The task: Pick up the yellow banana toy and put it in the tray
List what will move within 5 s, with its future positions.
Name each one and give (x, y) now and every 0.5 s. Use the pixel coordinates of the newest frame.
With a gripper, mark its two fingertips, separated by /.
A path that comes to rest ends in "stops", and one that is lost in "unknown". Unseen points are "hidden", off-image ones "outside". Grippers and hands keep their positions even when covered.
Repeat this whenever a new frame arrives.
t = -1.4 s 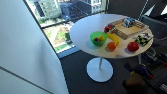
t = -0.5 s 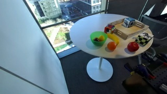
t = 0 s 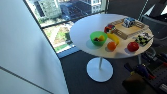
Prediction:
gripper: outside/(162, 4) (166, 4)/(152, 5) (153, 7)/(141, 9) (146, 8)/(136, 10) (143, 10)/(132, 12) (141, 11)/(131, 15) (141, 12)/(131, 15) (137, 18)/(128, 22) (133, 23)/(124, 26) (129, 27)/(121, 31) (124, 31)/(116, 34)

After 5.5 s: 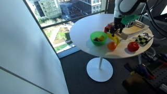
yellow toy banana: (114, 38) (114, 38) (114, 38) (114, 38) (115, 37) (114, 32) (115, 29) (118, 26) (123, 25) (127, 25) (128, 28)
gripper: (120, 33)/(113, 36) (119, 33)/(112, 37) (118, 34)/(111, 37) (117, 36)/(111, 38) (115, 35)/(112, 37) (115, 31)/(112, 33) (115, 28)/(112, 29) (119, 25)/(116, 26) (124, 24)/(121, 25) (129, 25)/(125, 25) (129, 27)/(126, 28)

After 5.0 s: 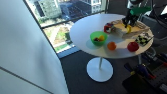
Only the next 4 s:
gripper: (129, 27)/(126, 28) (131, 26)/(124, 28) (131, 26)/(122, 28) (131, 26)/(122, 28) (134, 24)/(125, 27) (136, 19)/(126, 22) (137, 13)/(127, 17) (139, 10)/(128, 13) (139, 10)/(129, 13)

